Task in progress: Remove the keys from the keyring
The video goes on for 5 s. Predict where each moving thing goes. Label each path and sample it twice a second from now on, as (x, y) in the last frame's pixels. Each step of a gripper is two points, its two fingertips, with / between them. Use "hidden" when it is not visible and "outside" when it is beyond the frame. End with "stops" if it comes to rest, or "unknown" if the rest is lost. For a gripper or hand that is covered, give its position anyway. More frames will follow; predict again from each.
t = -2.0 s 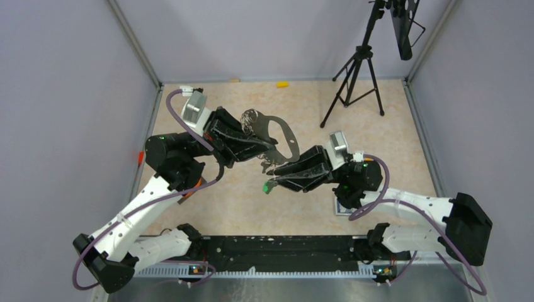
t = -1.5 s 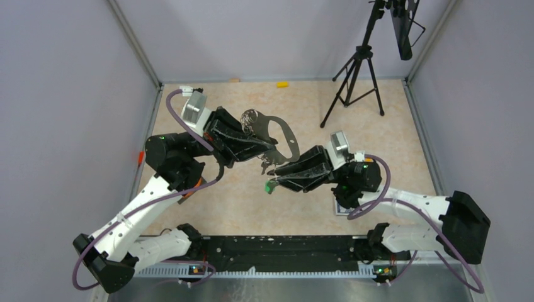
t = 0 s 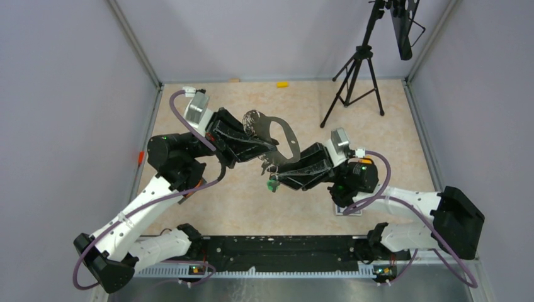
grey metal keyring plate with rings: (272, 138) (273, 139) (273, 140) (275, 140) (278, 139) (281, 137) (280, 136) (279, 135) (279, 134) (279, 125) (278, 117)
green key tag: (273, 185) (271, 185) (270, 186) (272, 185) (275, 181) (277, 177) (279, 176) (279, 175) (279, 174) (281, 161) (279, 150)
small silver key: (264, 168) (266, 168) (266, 169) (267, 170) (267, 168) (268, 166) (268, 165) (268, 164) (269, 163) (270, 156) (270, 152)
robot's left gripper: (277, 144)/(277, 144) (277, 144)/(277, 144) (277, 145)/(277, 145) (279, 147)/(279, 148) (280, 148)/(280, 149) (283, 144)/(283, 144) (284, 140)/(284, 140) (280, 142)/(280, 142) (281, 142)/(281, 142) (283, 130)/(283, 131) (282, 124)/(282, 125)
robot's right gripper: (272, 175)/(270, 170) (271, 175)/(271, 174) (269, 175)/(269, 175) (268, 176)/(268, 176) (267, 174)/(267, 174) (269, 169)/(269, 169) (276, 167)/(276, 167) (274, 168)/(274, 168) (273, 166)/(273, 166) (274, 151)/(274, 151) (273, 137)/(273, 137)

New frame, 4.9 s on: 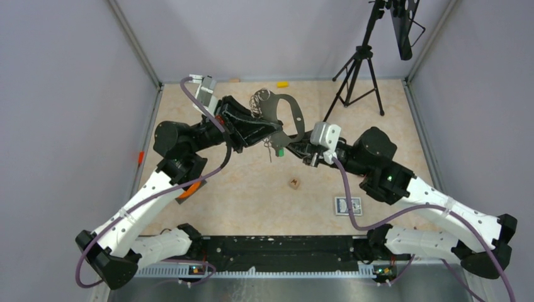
grey metal keyring plate with rings: (278, 118) (277, 114) (271, 123) stops
green key tag: (279, 151) (279, 147) (269, 168) (273, 165) (270, 171) (270, 171) (271, 167) stops
small silver key: (270, 153) (270, 147) (264, 158) (262, 158) (260, 157) (260, 158) (263, 156) stops
robot's left gripper: (282, 125)/(282, 125) (282, 121)/(282, 121) (272, 130)/(272, 130) (271, 131)/(271, 131) (273, 130)/(273, 130) stops
robot's right gripper: (273, 137)/(273, 137) (278, 131)/(278, 131) (289, 149)/(289, 149) (288, 151)/(288, 151) (290, 160)/(291, 155) (282, 161)/(283, 156) (280, 164)/(280, 158) (278, 162)/(278, 157) (276, 161)/(276, 159) (276, 162)/(276, 162) (280, 162)/(280, 162)

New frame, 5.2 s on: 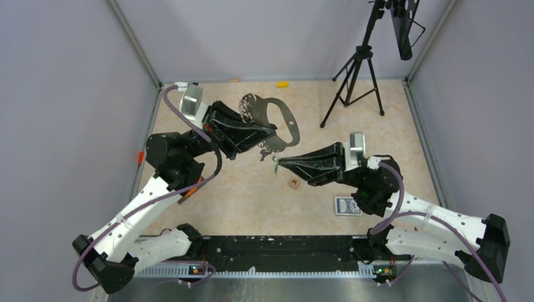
grey metal keyring plate with rings: (270, 122) (266, 124) (265, 123) (265, 124) (264, 125) (261, 127) (259, 126) (259, 112) (257, 105) stops
green key tag: (276, 168) (279, 164) (271, 165) (271, 159) (278, 151) (276, 158) (259, 168) (263, 157) (263, 151) (263, 146) (261, 145)
small silver key: (264, 154) (263, 155) (261, 154) (261, 155) (261, 156) (258, 157) (257, 158) (256, 146) (255, 139) stops
robot's left gripper: (275, 128)/(275, 128) (272, 129)/(272, 129) (270, 127)/(270, 127) (271, 129)/(271, 129) (270, 129)/(270, 129) (267, 130)/(267, 131) (266, 129)/(266, 129) (267, 116)/(267, 116) (262, 106)/(262, 106) stops
robot's right gripper: (281, 160)/(281, 160) (284, 155)/(284, 155) (276, 158)/(276, 158) (275, 148)/(275, 148) (281, 138)/(281, 138) (291, 141)/(291, 141) (289, 154)/(289, 152) (276, 160)/(277, 153) (264, 158)/(266, 151) (261, 150)/(264, 144) (263, 143)/(266, 137)

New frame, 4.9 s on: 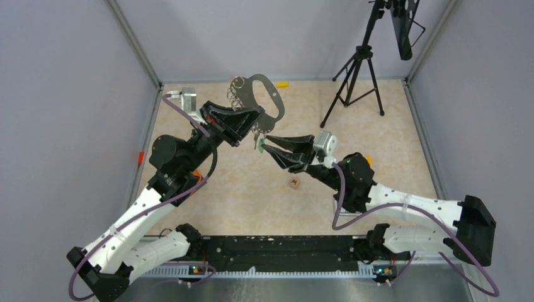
green key tag: (260, 145) (265, 147) (261, 145) (268, 145) (271, 144) (275, 144) (277, 146) (277, 147) (281, 141) (264, 140) (259, 142)
robot's right gripper: (263, 143)/(266, 138) (264, 140)/(267, 135) (265, 138)/(265, 138) (274, 139)/(274, 139) (277, 135)/(277, 135) (282, 135)/(282, 135) (285, 137)/(285, 137) (285, 139)/(285, 139) (288, 140)/(288, 140) (291, 143)/(291, 143) (282, 153)/(284, 150)

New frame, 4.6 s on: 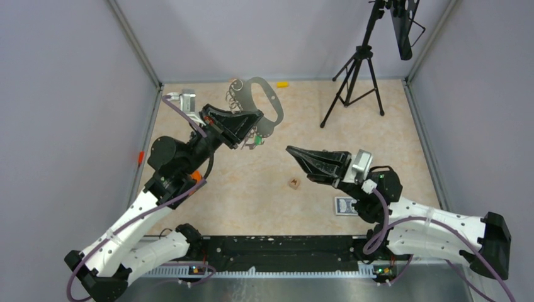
grey metal keyring plate with rings: (255, 107) (256, 107) (257, 107) (258, 107) (256, 110) (256, 112) (252, 112) (251, 113) (251, 117) (252, 121) (251, 127)
green key tag: (259, 140) (260, 143) (260, 145) (261, 148) (260, 157) (262, 156) (262, 154) (261, 153) (262, 154) (264, 158) (269, 161)
small silver key: (245, 143) (248, 142) (251, 142) (253, 143) (254, 148) (253, 150) (252, 145) (251, 147) (251, 151) (251, 154) (251, 160)
robot's left gripper: (261, 110)/(261, 110) (263, 110)/(263, 110) (263, 110)/(263, 110) (263, 110)/(263, 110) (262, 114)/(262, 114) (262, 117)/(262, 117) (257, 116)/(257, 116) (257, 116)/(257, 117) (259, 121)/(259, 121) (258, 125)/(258, 126) (259, 132)/(259, 133)
robot's right gripper: (289, 147)/(289, 147) (276, 156)/(280, 146) (265, 143)/(268, 138) (265, 141)/(265, 141) (267, 153)/(270, 143) (256, 157)/(259, 146) (256, 157)/(258, 148) (257, 155)/(258, 150) (260, 154)/(260, 154) (263, 157)/(263, 157) (266, 161)/(266, 161)

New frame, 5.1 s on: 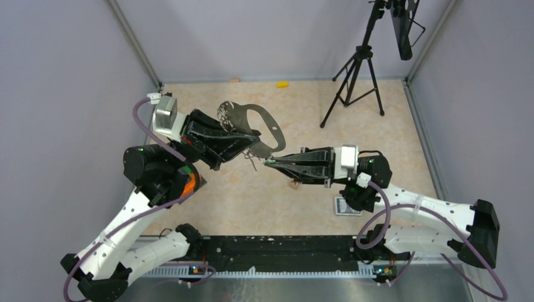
grey metal keyring plate with rings: (251, 128) (253, 125) (254, 121) (258, 118) (261, 118) (261, 116) (260, 113) (258, 108) (256, 105) stops
green key tag: (270, 162) (267, 163) (268, 162) (267, 160) (266, 158) (264, 160) (267, 158) (267, 154) (267, 150) (265, 147) (263, 145)
small silver key: (251, 161) (252, 159) (251, 159) (254, 155) (257, 154) (257, 151) (257, 149) (256, 146) stops
robot's left gripper: (259, 133)/(259, 134) (260, 130)/(260, 131) (261, 126)/(261, 126) (265, 122)/(265, 122) (266, 121)/(266, 122) (266, 119)/(266, 120) (266, 117)/(266, 118) (263, 111)/(263, 111) stops
robot's right gripper: (267, 161)/(267, 161) (264, 162)/(264, 162) (265, 162)/(265, 162) (263, 159)/(263, 159) (262, 157)/(262, 157) (263, 168)/(263, 158) (274, 164)/(278, 149) (276, 153)/(279, 146) (265, 156)/(267, 150) (261, 155)/(263, 149) (262, 147)/(264, 142)

